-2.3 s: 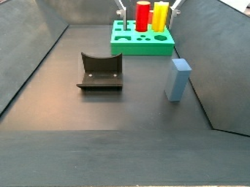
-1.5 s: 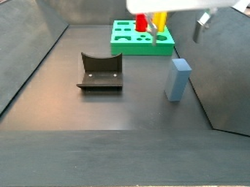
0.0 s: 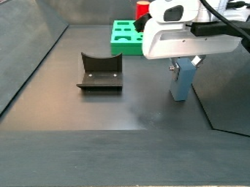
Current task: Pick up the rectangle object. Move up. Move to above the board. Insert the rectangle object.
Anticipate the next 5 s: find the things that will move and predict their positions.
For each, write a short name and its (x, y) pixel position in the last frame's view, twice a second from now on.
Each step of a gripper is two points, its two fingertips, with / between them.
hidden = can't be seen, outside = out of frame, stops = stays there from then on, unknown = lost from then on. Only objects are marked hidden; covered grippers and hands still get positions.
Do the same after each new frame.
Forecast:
blue rectangular block: (182, 79) (184, 74) (186, 70) (189, 62) (203, 43) (216, 21) (221, 3) (217, 0) hidden hidden hidden
gripper: (174, 78)/(188, 77) (174, 78)/(188, 77) (177, 77)/(190, 75) (180, 61)/(195, 59) (191, 45)/(207, 44) (206, 21)/(223, 21) outside outside outside outside outside

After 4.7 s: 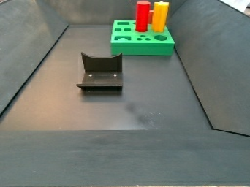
blue rectangular block: hidden hidden hidden hidden hidden hidden (137, 0) (133, 0) (128, 0) (124, 4) (124, 7)
gripper: outside outside outside outside outside outside outside outside outside outside/(122, 2) (124, 3)/(123, 6)

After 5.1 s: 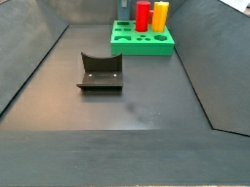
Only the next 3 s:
blue rectangular block: (124, 7) (125, 10) (124, 10) (124, 11) (123, 11) (124, 12) (126, 16)
gripper: (124, 3)/(124, 6) (124, 6)/(125, 9) (123, 6)/(124, 10) (122, 7)/(123, 10) (123, 7)/(124, 10) (123, 8)/(124, 11) (125, 12)/(126, 16)

